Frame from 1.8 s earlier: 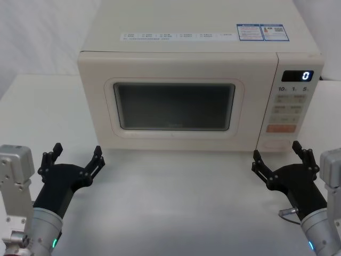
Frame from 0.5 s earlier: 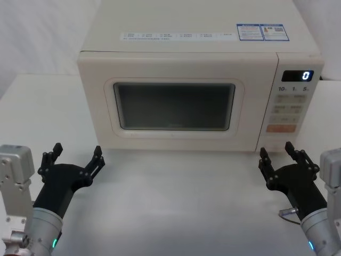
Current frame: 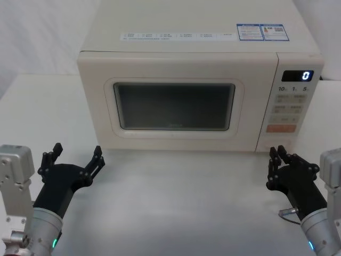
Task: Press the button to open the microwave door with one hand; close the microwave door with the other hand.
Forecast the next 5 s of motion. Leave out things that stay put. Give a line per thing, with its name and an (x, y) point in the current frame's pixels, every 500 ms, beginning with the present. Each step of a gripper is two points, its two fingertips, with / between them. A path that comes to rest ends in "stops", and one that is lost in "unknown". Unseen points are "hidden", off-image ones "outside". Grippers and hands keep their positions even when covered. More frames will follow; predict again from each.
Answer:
right gripper: (273, 149)/(280, 147) (275, 149)/(279, 148) (275, 149)/(279, 148) (274, 155)/(278, 154) (273, 159)/(278, 159) (271, 155)/(275, 155) (268, 151)/(272, 150) (269, 144)/(273, 144) (269, 141)/(274, 140) stops

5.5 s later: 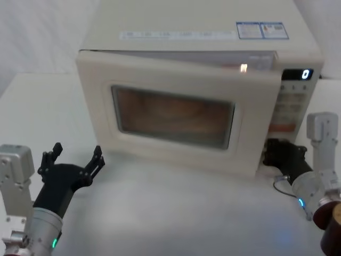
cream microwave door with window: (181, 111) (152, 148) (116, 155) (110, 155) stops
right gripper: (269, 140)/(273, 140) (269, 140)/(273, 139) (267, 142)/(271, 142) (271, 143)/(275, 142) (302, 136)/(306, 135) (318, 129)/(322, 128) (329, 123)/(331, 122) (339, 117)/(340, 115) (330, 118)/(340, 113) (325, 120)/(340, 112) (325, 120)/(340, 112)

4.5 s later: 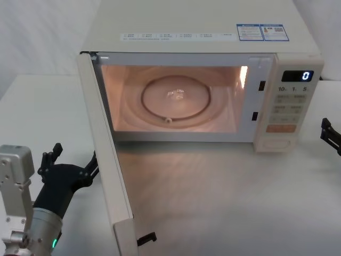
cream microwave door with window: (111, 155) (111, 155) (111, 155) (111, 155) (111, 155) (111, 155) (111, 155) (111, 155) (111, 155) (128, 153) (149, 151)
left gripper: (59, 145)/(98, 148) (63, 145)/(94, 147) (67, 145)/(89, 147) (72, 146)/(84, 147) (75, 148)/(79, 148) (73, 148)/(77, 149) (55, 150)/(59, 151) (42, 151)/(46, 153) (57, 143)/(62, 146) (88, 133)/(92, 137) (121, 124)/(125, 127)

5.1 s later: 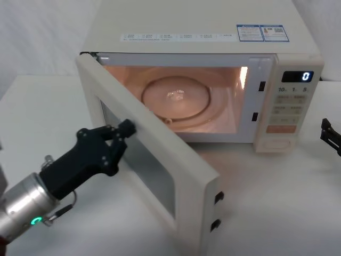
cream microwave door with window: (153, 151) (166, 137) (180, 122) (181, 111) (180, 104) (180, 103) (180, 101) stops
left gripper: (128, 122)/(132, 125) (157, 109)/(160, 113) (185, 97)/(189, 100) (193, 83)/(197, 85) (186, 70)/(190, 73) (188, 69)/(192, 71) (191, 68)/(194, 69) (192, 67)/(196, 70) (196, 69)/(200, 71) (194, 86)/(198, 88) (162, 106)/(165, 108)

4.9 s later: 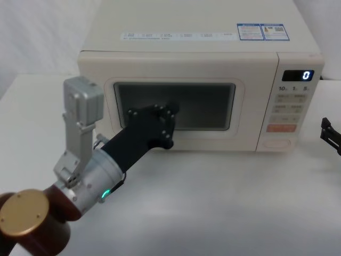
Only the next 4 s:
left gripper: (173, 104)/(177, 106) (116, 116)/(119, 117) (90, 123)/(94, 124) (64, 130)/(69, 130) (39, 137)/(44, 137) (48, 135)/(53, 135) (46, 135)/(58, 135) (40, 134)/(65, 134) (34, 133)/(71, 134)

